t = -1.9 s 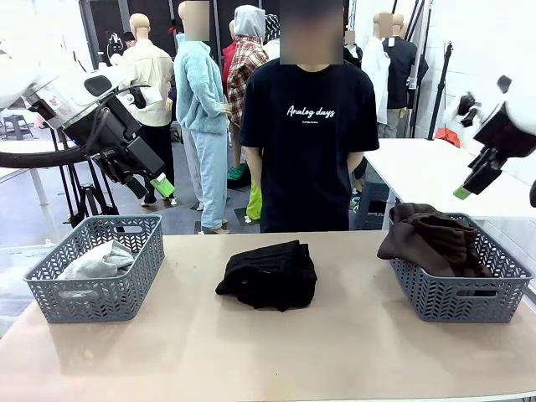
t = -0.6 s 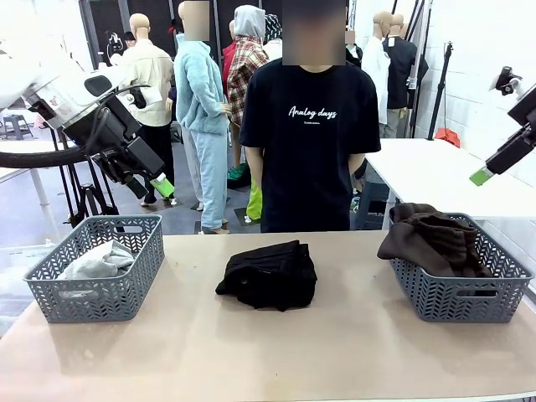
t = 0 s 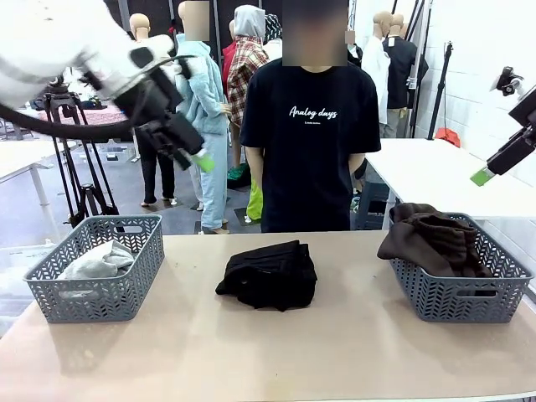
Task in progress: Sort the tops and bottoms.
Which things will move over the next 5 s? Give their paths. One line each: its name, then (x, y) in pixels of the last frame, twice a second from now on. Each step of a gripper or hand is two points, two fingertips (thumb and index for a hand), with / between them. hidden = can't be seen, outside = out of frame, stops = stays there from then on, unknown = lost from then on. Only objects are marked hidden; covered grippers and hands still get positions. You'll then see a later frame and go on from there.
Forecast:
robot's left gripper: (209, 170)/(189, 168) (257, 210)/(239, 205) (258, 218)/(240, 213) (303, 286)/(277, 274) (295, 264)/(268, 247) (292, 245)/(263, 233) (292, 240)/(262, 229) (291, 246)/(260, 235) (294, 252)/(261, 247) (302, 260)/(268, 258) (297, 269)/(269, 266)

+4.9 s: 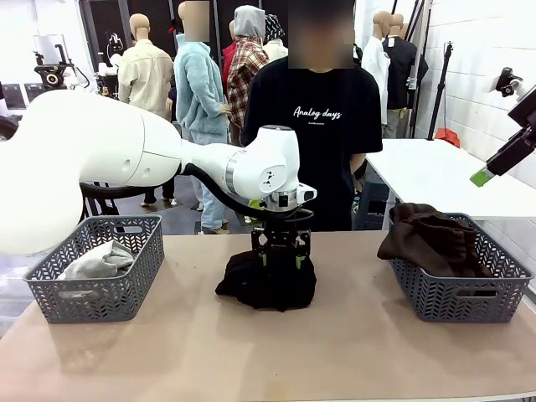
black shorts: (266, 271) (267, 272) (267, 273) (274, 248) (282, 223) (285, 207) (286, 195) (276, 178) (273, 178) stops
robot's left gripper: (299, 267)/(268, 264) (289, 272)/(274, 270) (280, 272)/(278, 272) (280, 258)/(279, 258) (273, 168)/(271, 168) (275, 163)/(274, 163) (280, 130)/(278, 130) (269, 107)/(267, 106) stops

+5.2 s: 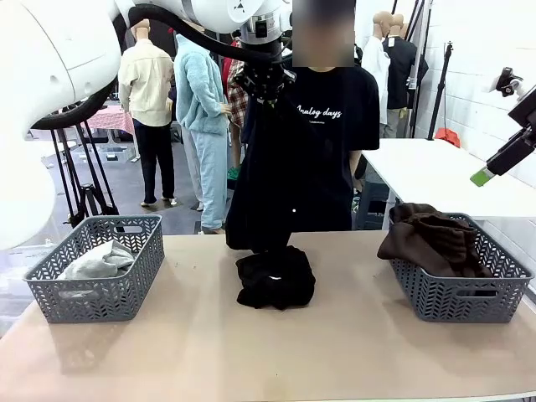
black shorts: (271, 180) (271, 180) (273, 180) (272, 180) (272, 180) (275, 179) (302, 156) (317, 149) (338, 139) (397, 125) (419, 123)
hand on the right: outside (397, 201)/(406, 203) (435, 176)/(452, 187) (437, 172)/(454, 186) (430, 171)/(446, 185) (427, 169)/(443, 185) (425, 164)/(439, 180) (418, 157)/(430, 172) (414, 157)/(425, 173) outside outside
robot's left gripper: (270, 111)/(269, 110) (270, 111)/(269, 110) (270, 111)/(269, 110) (270, 111)/(269, 110) (270, 111)/(269, 111) (271, 112)/(270, 111) (313, 82)/(311, 83) (336, 59)/(334, 59) (341, 56)/(339, 57) (410, 32)/(408, 33) (447, 2)/(445, 5)
robot's right gripper: (492, 167)/(475, 182) (492, 167)/(475, 182) (492, 167)/(475, 182) (492, 167)/(475, 182) (498, 160)/(481, 176) outside outside stops

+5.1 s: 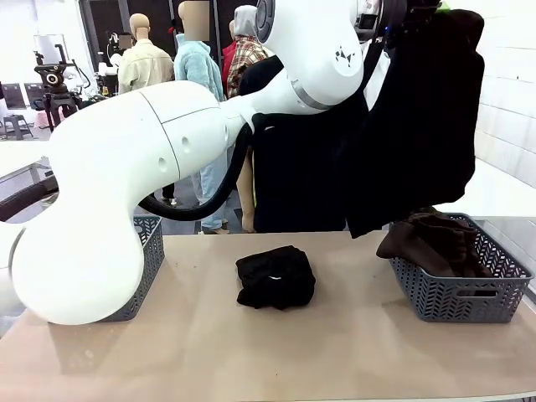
black shorts: (416, 124) (418, 119) (416, 120) (437, 137) (447, 169) (446, 191) (451, 202) (448, 239) (446, 243) (440, 252) (436, 250)
hand on the left: (253, 234)/(249, 243) (258, 225)/(256, 232) outside outside outside outside outside outside outside outside outside
robot's left gripper: (446, 6)/(445, 8) (443, 5)/(441, 7) (450, 1)/(448, 3) outside (478, 86)/(477, 88) (482, 98)/(480, 99) (486, 128)/(485, 129) (504, 210)/(503, 211) (509, 223)/(508, 224) (446, 258)/(445, 258) (462, 247)/(461, 246)

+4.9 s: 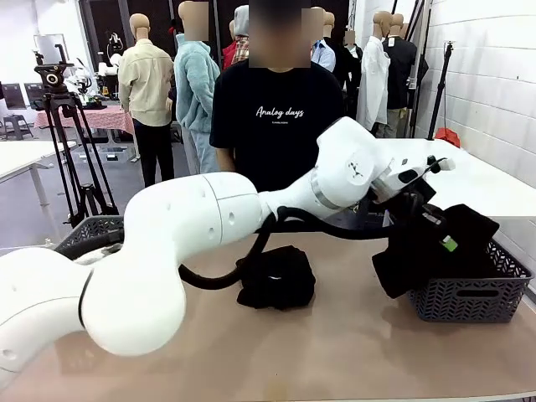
robot's left gripper: (456, 249)/(454, 248) (454, 249)/(453, 248) (450, 264)/(449, 263) (455, 267)/(446, 258) (460, 256)/(442, 239) (456, 228)/(435, 209) (458, 218)/(437, 199) (458, 219)/(436, 200) (458, 219)/(436, 200) (425, 202)/(410, 186) (374, 171)/(360, 161)

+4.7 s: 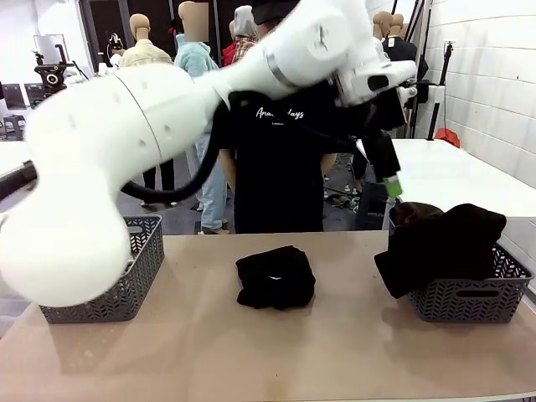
robot's left gripper: (397, 194)/(386, 181) (377, 177)/(363, 167) (358, 194)/(345, 184) (254, 153)/(242, 139) (147, 213)/(130, 187) (47, 333)/(24, 282) (88, 299)/(65, 255) (96, 284)/(56, 257) (80, 262)/(32, 243) (84, 261)/(36, 242) (103, 206)/(58, 206)

